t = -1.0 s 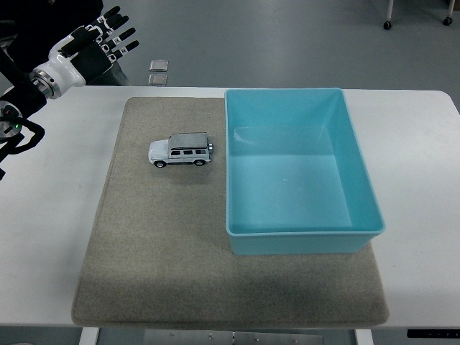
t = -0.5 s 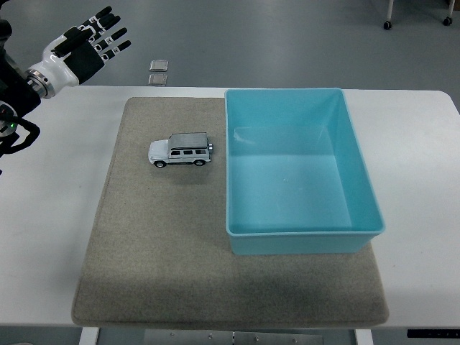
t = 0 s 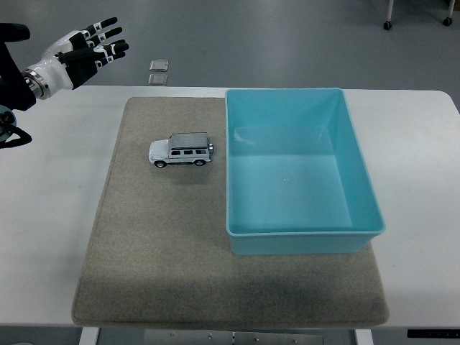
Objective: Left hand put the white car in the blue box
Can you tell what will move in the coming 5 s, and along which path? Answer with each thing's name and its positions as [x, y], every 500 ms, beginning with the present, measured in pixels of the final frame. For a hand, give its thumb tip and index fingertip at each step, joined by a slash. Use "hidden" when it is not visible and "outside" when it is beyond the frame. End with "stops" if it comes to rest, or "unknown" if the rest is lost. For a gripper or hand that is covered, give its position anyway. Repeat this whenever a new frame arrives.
white toy car: [181, 150] [181, 150] [181, 150] [181, 150] [179, 147] [169, 132] [185, 89] [254, 87] [291, 137] [290, 157] [293, 158]
black and white robot hand: [127, 47]/[116, 19] [150, 88]/[151, 34] [164, 136]/[179, 80] [186, 170]/[207, 120] [185, 167]/[206, 127] [175, 147]/[191, 116] [191, 104]/[207, 73] [256, 102]/[277, 70] [291, 146]/[315, 113] [293, 155]/[321, 115] [280, 121]/[296, 59]

